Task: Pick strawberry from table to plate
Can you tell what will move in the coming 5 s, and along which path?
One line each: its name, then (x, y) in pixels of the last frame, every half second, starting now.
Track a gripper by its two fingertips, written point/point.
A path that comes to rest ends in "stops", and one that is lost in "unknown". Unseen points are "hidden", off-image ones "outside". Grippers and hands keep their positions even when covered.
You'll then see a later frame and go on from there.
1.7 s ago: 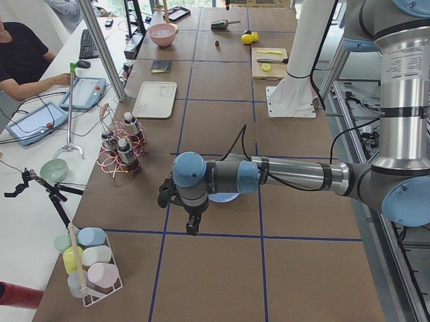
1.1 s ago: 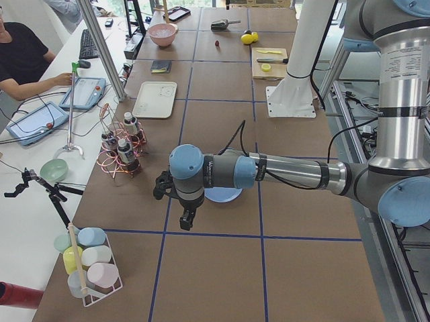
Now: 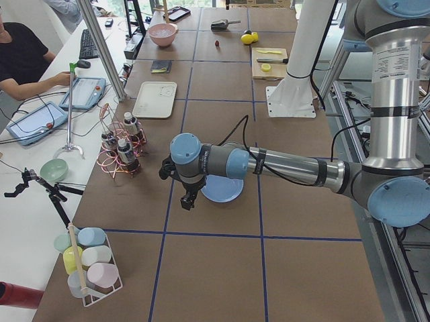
blue plate: (222, 186) (222, 186) (222, 186) (222, 186) (222, 186) (221, 162) (221, 138) (224, 113) (226, 95) stops
robot's left gripper: (195, 204)/(206, 184) (199, 208)/(208, 190) (204, 211)/(213, 194) (208, 209)/(216, 194) (212, 203)/(214, 199) (213, 181)/(214, 180) (212, 148)/(212, 147) (222, 116)/(222, 115) (227, 109)/(226, 108) stops

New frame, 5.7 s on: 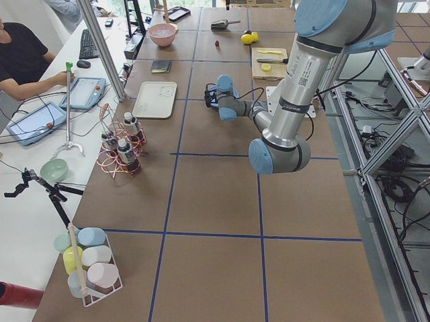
red strawberry: (217, 44) (217, 44) (217, 44) (217, 44) (217, 44) (217, 44) (217, 44) (217, 44) (217, 44) (218, 48) (219, 53)
robot's right gripper: (228, 14)/(227, 10) (228, 14)/(227, 9) (228, 14)/(227, 9) (228, 14)/(227, 10) (227, 21)/(226, 17) (221, 34)/(220, 29) (216, 43)/(216, 37) (217, 48)/(217, 42) (217, 49)/(217, 44) (216, 47)/(216, 45) (219, 55)/(219, 54)

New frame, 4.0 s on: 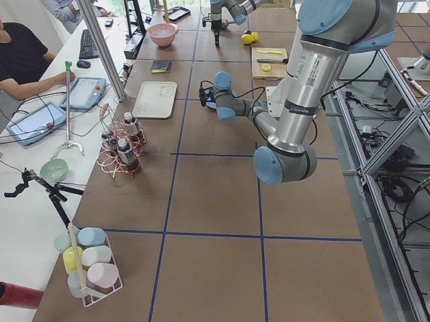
red strawberry: (217, 44) (218, 48) (219, 53) (220, 64) (221, 78) (222, 91) hidden hidden hidden hidden hidden
robot's left gripper: (218, 111)/(217, 103) (218, 111)/(217, 103) (219, 114)/(218, 106) (211, 128)/(211, 119) (207, 145)/(208, 134) (206, 149)/(208, 132) (206, 149)/(208, 132) (206, 149)/(208, 132) (206, 149)/(208, 132) (206, 149)/(208, 132) (207, 155)/(210, 138)
robot's right gripper: (217, 49)/(217, 44) (216, 47)/(216, 45) (219, 55)/(219, 54) (224, 80)/(226, 78) (221, 96)/(223, 94) (221, 99)/(223, 97) (220, 101)/(222, 99) (219, 101)/(222, 99) (219, 101)/(222, 99) (218, 101)/(224, 94) (218, 84)/(224, 78)

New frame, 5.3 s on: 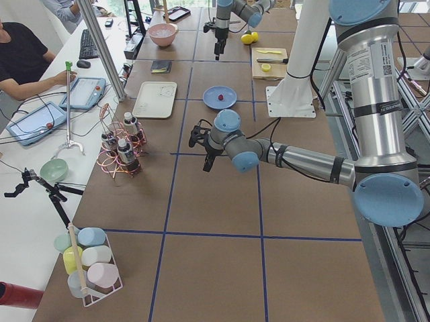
robot's left gripper: (205, 167)/(211, 150) (198, 193)/(207, 175) (186, 216)/(195, 194) (194, 224)/(201, 200) (196, 226)/(202, 202) (196, 226)/(202, 202) (197, 229)/(203, 205) (196, 227)/(202, 203) (197, 225)/(203, 202) (200, 231)/(206, 207) (198, 233)/(204, 209)
robot's right gripper: (218, 65)/(222, 59) (214, 36)/(215, 30) (216, 16)/(215, 10) (221, 10)/(219, 5) (223, 10)/(222, 6) (224, 10)/(223, 6) (224, 11)/(223, 7) (224, 12)/(223, 7) (224, 13)/(222, 8) stops

